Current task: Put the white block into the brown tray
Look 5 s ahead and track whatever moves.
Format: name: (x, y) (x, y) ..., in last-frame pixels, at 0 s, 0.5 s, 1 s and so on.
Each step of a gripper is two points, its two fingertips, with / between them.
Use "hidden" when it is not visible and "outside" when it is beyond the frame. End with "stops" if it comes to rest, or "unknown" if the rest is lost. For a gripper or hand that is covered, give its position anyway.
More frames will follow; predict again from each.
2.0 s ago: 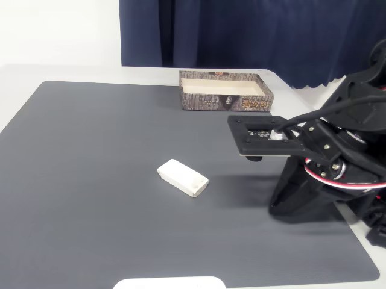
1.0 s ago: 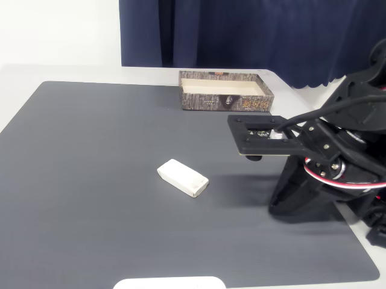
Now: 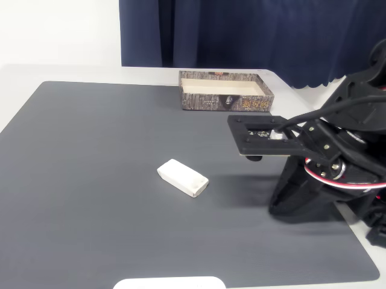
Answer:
gripper: (287, 213)/(287, 213) (277, 204)/(277, 204) (235, 163)/(236, 163) (188, 171)/(188, 172) (188, 158)/(188, 158) (188, 160)/(190, 175) (196, 163)/(188, 177) (196, 158)/(179, 173) (197, 157)/(176, 174) (200, 163)/(181, 181) (195, 168)/(176, 186)

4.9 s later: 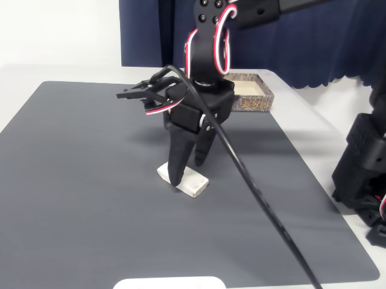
white block: (183, 178) (183, 178) (182, 179) (182, 179) (182, 179) (182, 178) (182, 178) (179, 142) (218, 97) (226, 70) (224, 70)
gripper: (196, 167)/(176, 185) (193, 170)/(174, 189) (187, 171)/(168, 190) (187, 171)/(170, 187) (187, 171)/(175, 182) (188, 172)/(178, 181) (187, 172)/(177, 182) (185, 133)/(175, 141) (226, 90)/(219, 95) (231, 62)/(224, 66) (228, 68)/(221, 73)

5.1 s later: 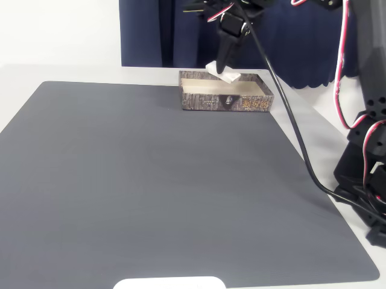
white block: (223, 72) (220, 68) (218, 78) (216, 89) (215, 93) stops
gripper: (226, 67)/(220, 72) (219, 58)/(220, 65) (218, 73)/(220, 79) (217, 84)/(219, 90) (213, 82)/(218, 98) (210, 77)/(216, 96) (207, 58)/(206, 63) (225, 92)/(225, 92) (265, 160)/(265, 160) (273, 184)/(273, 184) (256, 188)/(256, 188)

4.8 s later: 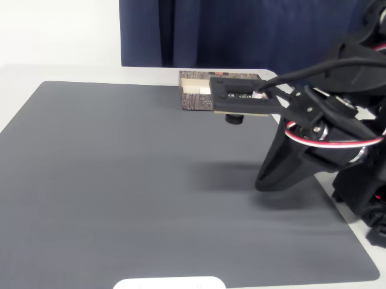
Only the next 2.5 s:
gripper: (261, 185)/(261, 186) (257, 197)/(257, 198) (259, 203)/(259, 203) (280, 210)/(280, 210) stops

